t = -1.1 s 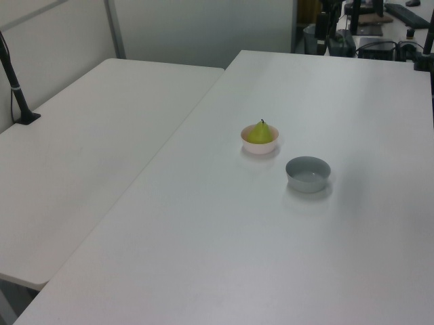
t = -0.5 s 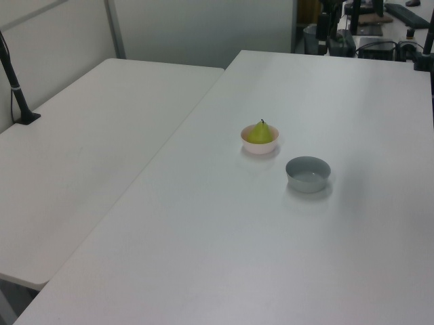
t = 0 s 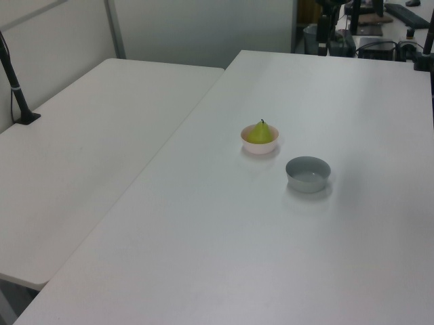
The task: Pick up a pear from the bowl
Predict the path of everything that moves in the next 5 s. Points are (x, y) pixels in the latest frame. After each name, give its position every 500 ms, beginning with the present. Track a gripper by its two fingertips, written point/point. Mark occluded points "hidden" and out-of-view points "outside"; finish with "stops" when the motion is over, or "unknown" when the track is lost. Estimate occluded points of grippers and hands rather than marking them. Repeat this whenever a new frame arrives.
green pear: (260, 135) (260, 135) (260, 135) (260, 135) (260, 135) (260, 135) (260, 135) (260, 135) (259, 134) (259, 125) (265, 97)
gripper: (329, 41)/(322, 56) (309, 55)/(302, 69) (292, 78)/(284, 92) (276, 101)/(268, 115) (270, 112)/(263, 127) (265, 121)/(258, 136) (263, 127)/(257, 142) (264, 130)/(259, 145) (263, 131)/(259, 144) (261, 123)/(257, 135) (269, 90)/(263, 101)

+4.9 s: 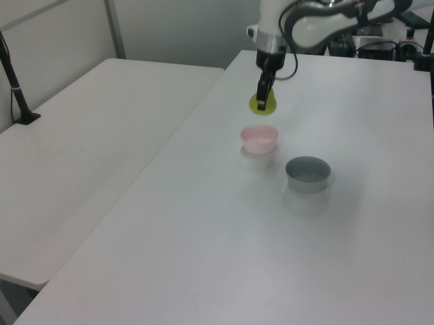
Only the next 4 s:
green pear: (263, 102) (273, 82) (281, 74) (273, 90) (271, 101) stops
gripper: (267, 98)/(261, 110) (278, 79)/(273, 90) (285, 69)/(282, 79) (276, 87)/(273, 98) (275, 98)/(272, 109) (276, 97)/(272, 111) (276, 78)/(270, 92) (280, 66)/(274, 80) (294, 64)/(289, 80)

